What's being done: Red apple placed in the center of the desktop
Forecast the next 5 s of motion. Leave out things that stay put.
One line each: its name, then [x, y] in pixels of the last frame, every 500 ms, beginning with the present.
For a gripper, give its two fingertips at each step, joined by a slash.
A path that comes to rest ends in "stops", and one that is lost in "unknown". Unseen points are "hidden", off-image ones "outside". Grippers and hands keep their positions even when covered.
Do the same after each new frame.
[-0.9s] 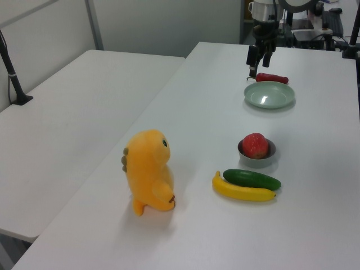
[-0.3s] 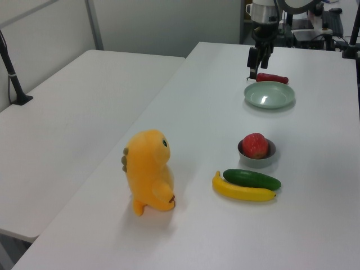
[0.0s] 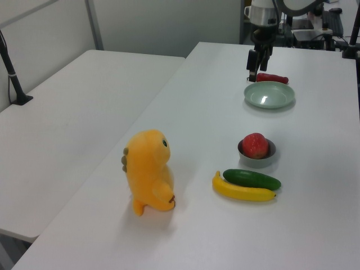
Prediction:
red apple: [255, 146] [255, 146] [255, 146] [255, 146] [255, 146] [257, 146] [259, 126] [254, 110] [238, 109] [228, 116] [228, 116]
gripper: [263, 72]/[253, 81] [254, 100]/[245, 112] [257, 127]/[254, 144] [255, 132]/[257, 149] [255, 134]/[258, 151] [256, 139]/[258, 151] [258, 121]/[260, 133] [258, 102]/[258, 113] [242, 99]/[239, 108] [232, 112]/[227, 121] [233, 107]/[227, 119]

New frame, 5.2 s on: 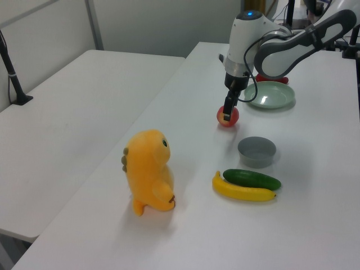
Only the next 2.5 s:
red apple: [228, 116] [219, 115] [229, 117] [225, 115] stops
gripper: [234, 106]/[227, 120] [234, 107]/[227, 121] [234, 105]/[228, 119] [246, 90]/[239, 104] [258, 75]/[251, 87] [259, 73]/[251, 85]

